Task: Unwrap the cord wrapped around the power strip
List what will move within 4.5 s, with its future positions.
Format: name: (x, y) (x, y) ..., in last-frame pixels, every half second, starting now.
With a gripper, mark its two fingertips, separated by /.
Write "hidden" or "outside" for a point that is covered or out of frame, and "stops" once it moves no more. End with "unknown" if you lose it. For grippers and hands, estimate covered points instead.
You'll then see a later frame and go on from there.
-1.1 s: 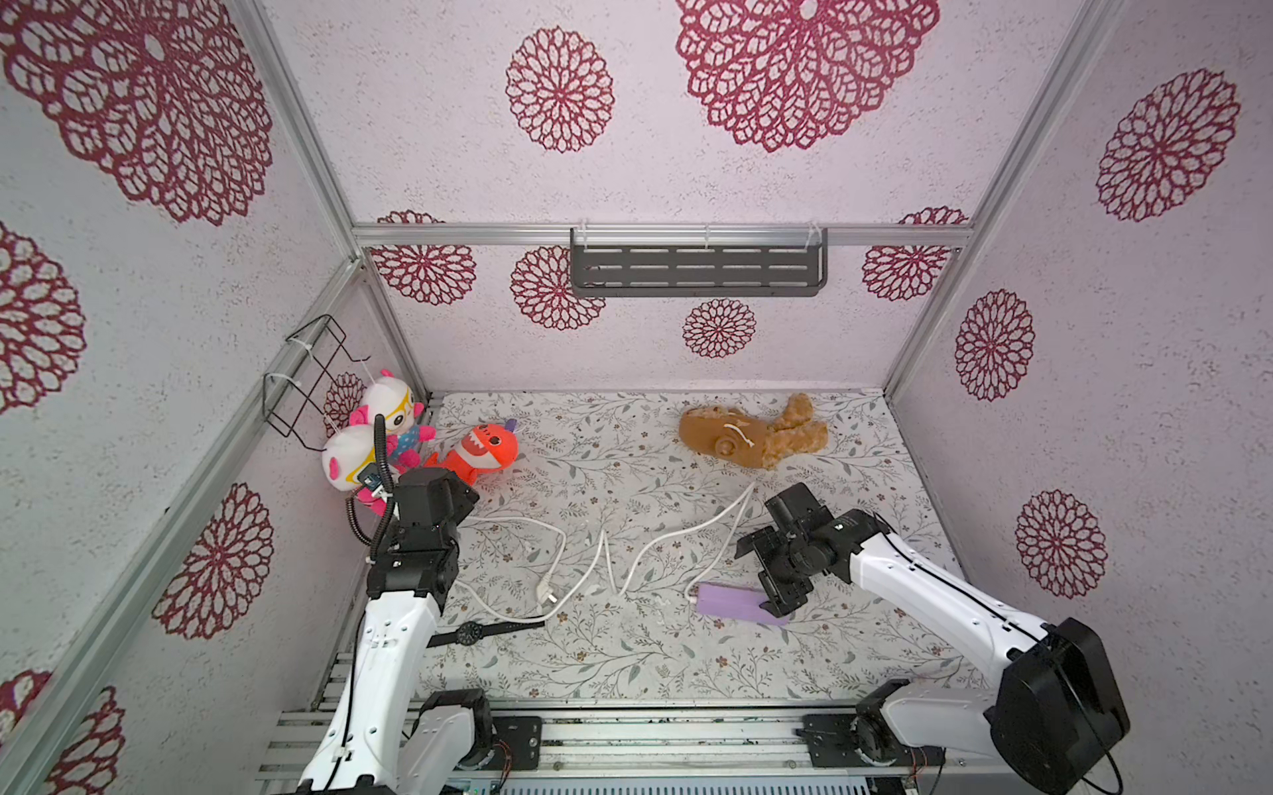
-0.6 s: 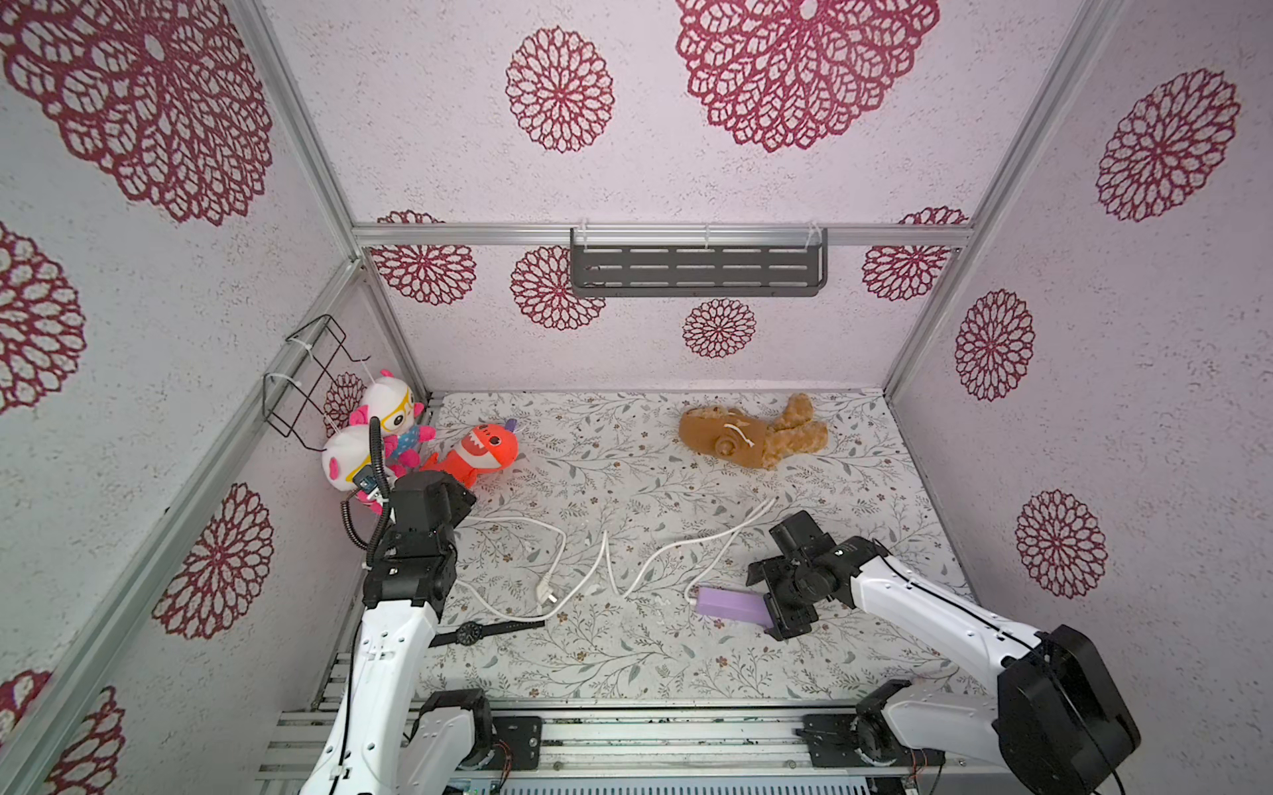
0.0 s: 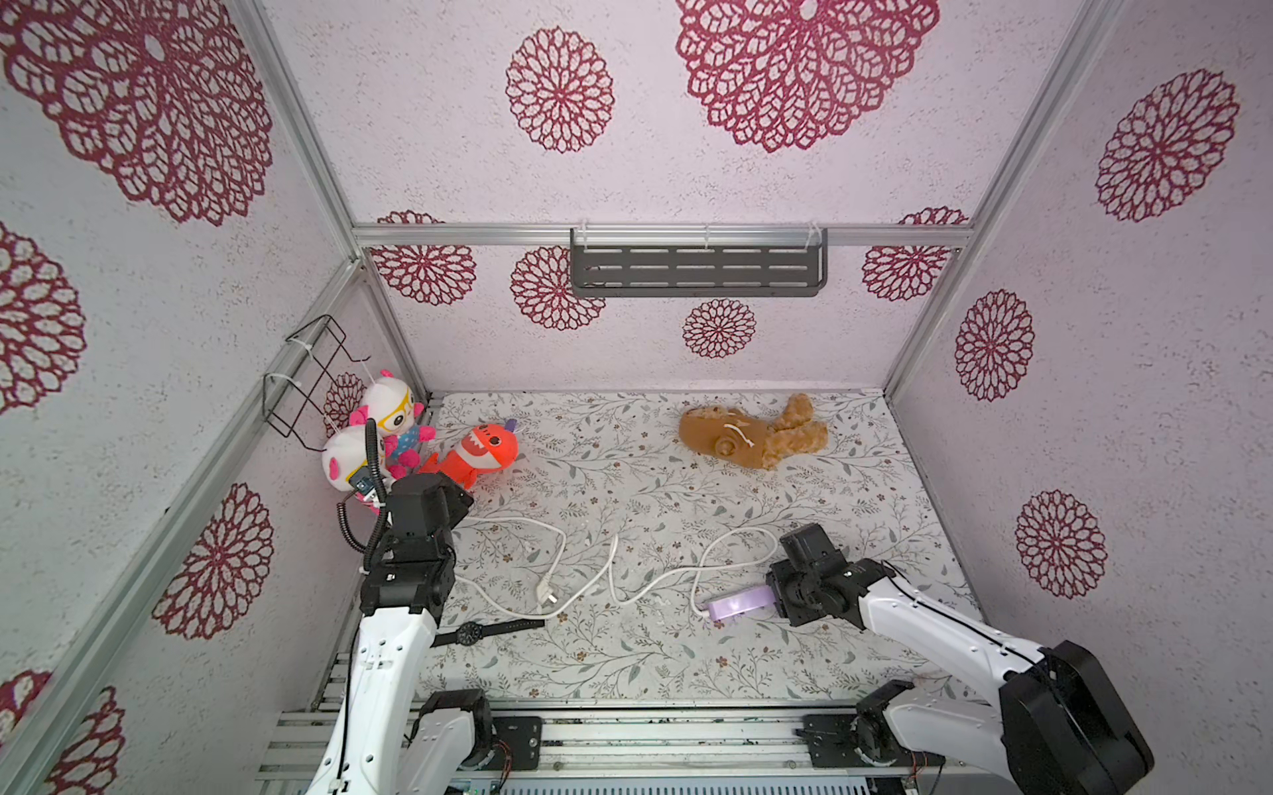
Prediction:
purple power strip: (752, 598) (760, 556) (763, 563) (768, 568) stops
robot's left gripper: (407, 515)/(443, 479) (408, 525)/(444, 489) (408, 531)/(443, 495) (405, 531)/(440, 495) (404, 531)/(439, 494) (405, 531)/(440, 495) (403, 531)/(438, 496) (398, 524)/(444, 492) (414, 514)/(463, 492) (430, 504)/(478, 487)
robot's right gripper: (771, 582)/(776, 599) (779, 530)/(787, 541) (785, 545)/(805, 571) (809, 554)/(834, 588) (772, 519)/(778, 522) (768, 567)/(772, 570) (776, 546)/(785, 551) (845, 498)/(884, 510) (831, 519)/(869, 527) (827, 502)/(878, 511)

